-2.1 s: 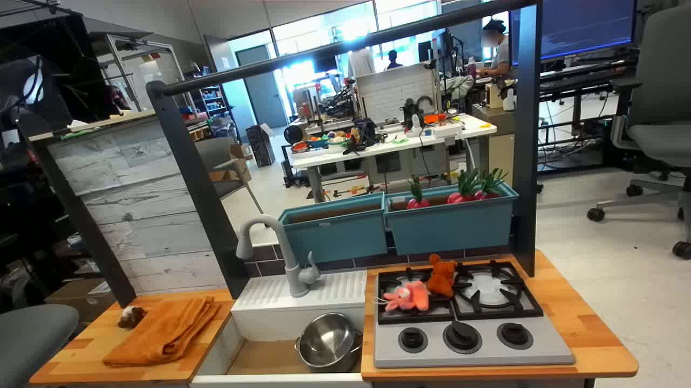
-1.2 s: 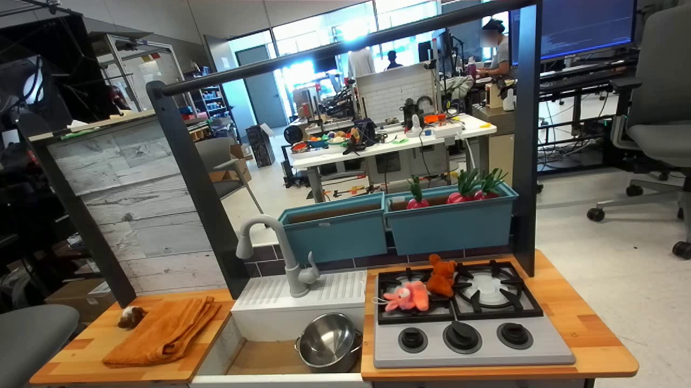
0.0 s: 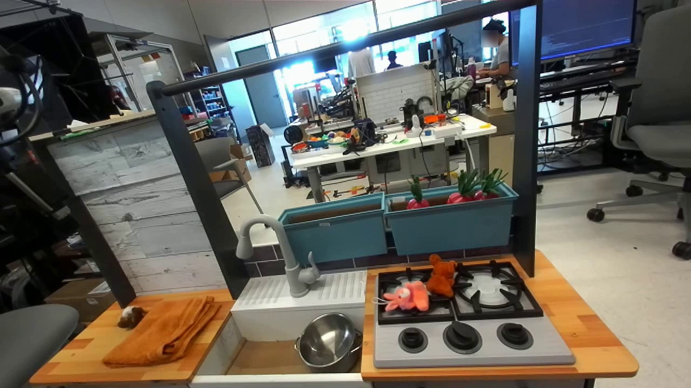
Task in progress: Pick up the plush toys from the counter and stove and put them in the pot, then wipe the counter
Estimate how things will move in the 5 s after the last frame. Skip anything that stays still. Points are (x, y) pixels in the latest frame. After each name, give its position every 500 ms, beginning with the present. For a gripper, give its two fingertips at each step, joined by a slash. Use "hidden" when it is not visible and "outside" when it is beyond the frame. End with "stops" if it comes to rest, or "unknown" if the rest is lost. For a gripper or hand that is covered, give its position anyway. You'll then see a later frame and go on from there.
small brown and white plush toy: (132, 317) (132, 317) (132, 317) (132, 317) (132, 317) (132, 317) (132, 317) (131, 315) (130, 311) (127, 307) (114, 287)
folded orange towel: (163, 331) (163, 331) (163, 331) (163, 331) (163, 331) (163, 331) (163, 331) (159, 331) (149, 330) (147, 330) (133, 321)
gripper: (75, 230)/(37, 238) (83, 251)/(31, 254) (80, 254)/(28, 257) (98, 279)/(52, 284) (134, 304)/(98, 308) (137, 301)/(100, 305) (146, 311)/(111, 314) (146, 320)/(129, 321) (135, 318)/(131, 318) (135, 313)/(130, 313) (115, 294)/(110, 294)

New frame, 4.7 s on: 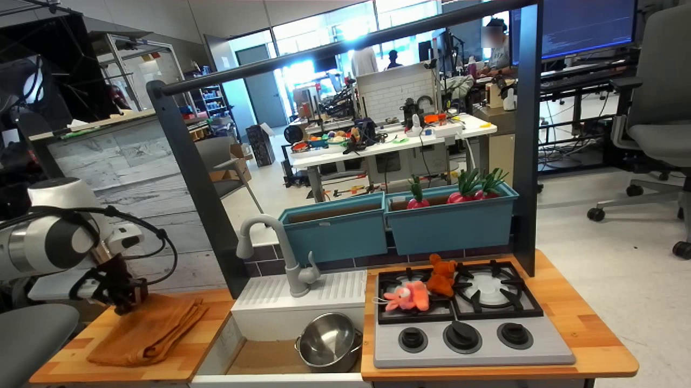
small brown and white plush toy: (126, 306) (111, 281) (136, 310) (134, 307) (132, 305) (134, 301) (198, 296) (260, 294) (296, 337) (315, 346) (329, 343)
folded orange towel: (148, 330) (129, 319) (152, 344) (155, 346) (158, 347) stops
gripper: (133, 311)/(128, 311) (115, 285)/(110, 285) (142, 317)/(138, 316) (150, 331)/(138, 331) (149, 326)/(136, 325) (136, 299)/(132, 299) (187, 263)/(185, 262) (263, 298)/(261, 297) (300, 352)/(300, 350) (311, 335)/(311, 330) (308, 330)/(307, 320)

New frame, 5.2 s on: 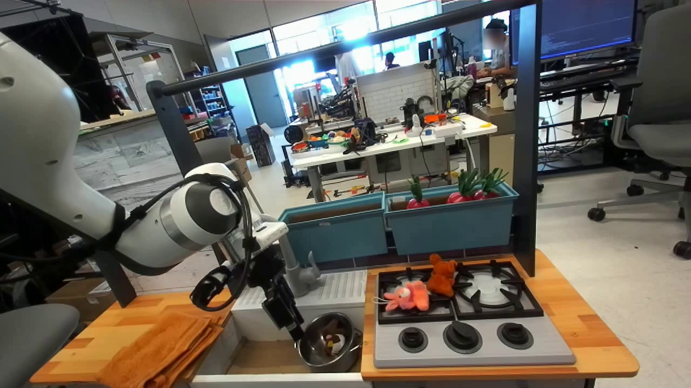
folded orange towel: (161, 349) (161, 349) (161, 349) (161, 349) (161, 349) (156, 352) (148, 358) (152, 360) (111, 358) (107, 349) (127, 337)
gripper: (302, 336)/(302, 324) (238, 331)/(230, 321) (199, 297)/(184, 296) (195, 315)/(168, 310) (181, 332)/(152, 328) (189, 337)/(159, 332) (175, 347)/(145, 345) (190, 361)/(163, 352) (147, 354)/(118, 347) (138, 341)/(112, 336) (202, 319)/(180, 311)

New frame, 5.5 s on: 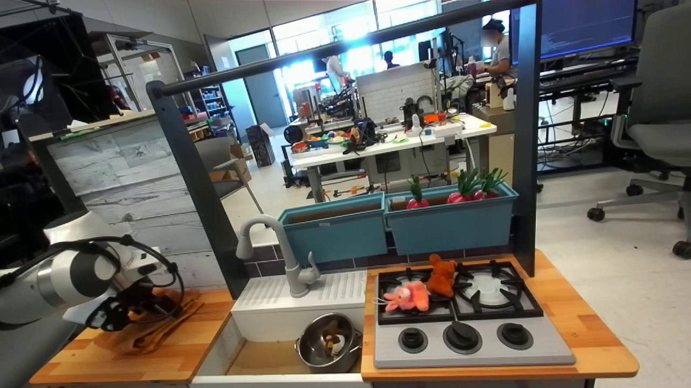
folded orange towel: (148, 323) (82, 349) (111, 345) (169, 338) (145, 347) (120, 351) (122, 348) (171, 333) (122, 340) (90, 349) (122, 343)
gripper: (177, 323)/(151, 320) (107, 349)/(76, 348) (147, 342)/(122, 341) (204, 335)/(185, 332) (166, 346)/(141, 347) (95, 369)/(60, 372) (167, 340)/(140, 339) (205, 331)/(181, 329) (151, 338)/(124, 337) (115, 349)/(86, 349) (165, 340)/(142, 337)

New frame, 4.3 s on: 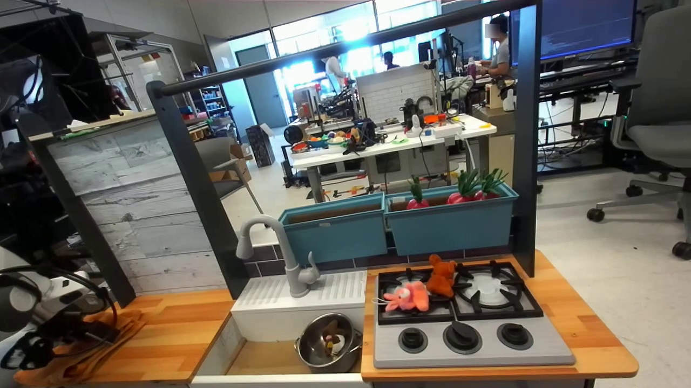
folded orange towel: (82, 350) (107, 346) (156, 336) (146, 333) (115, 333) (153, 325) (169, 325) (112, 342) (114, 339) (130, 331) (131, 331)
gripper: (116, 346)/(86, 347) (142, 345)/(116, 343) (200, 332)/(180, 327) (177, 332)/(156, 327) (142, 335)/(121, 330) (178, 326)/(161, 320) (197, 324)/(180, 320) (147, 340)/(124, 339) (146, 338)/(124, 336) (148, 317)/(124, 315) (124, 285)/(101, 283)

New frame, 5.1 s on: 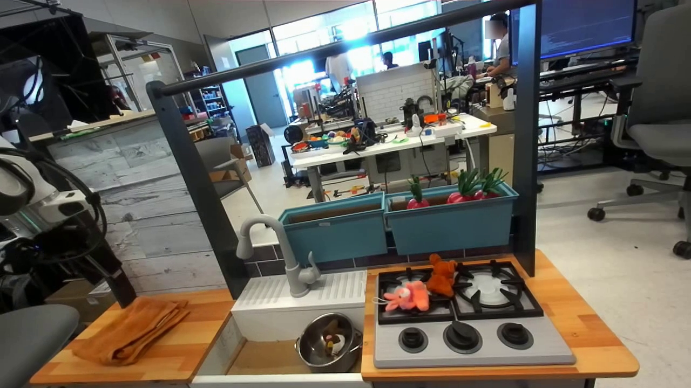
gripper: (124, 283)/(100, 281) (135, 296)/(112, 296) (220, 234)/(200, 239) (238, 226)/(217, 229) (235, 225)/(214, 235) (337, 210)/(303, 223) (371, 220)/(331, 230) (381, 218)/(342, 224) (415, 263)/(379, 262) (416, 271)/(388, 258) (420, 290)/(391, 276)

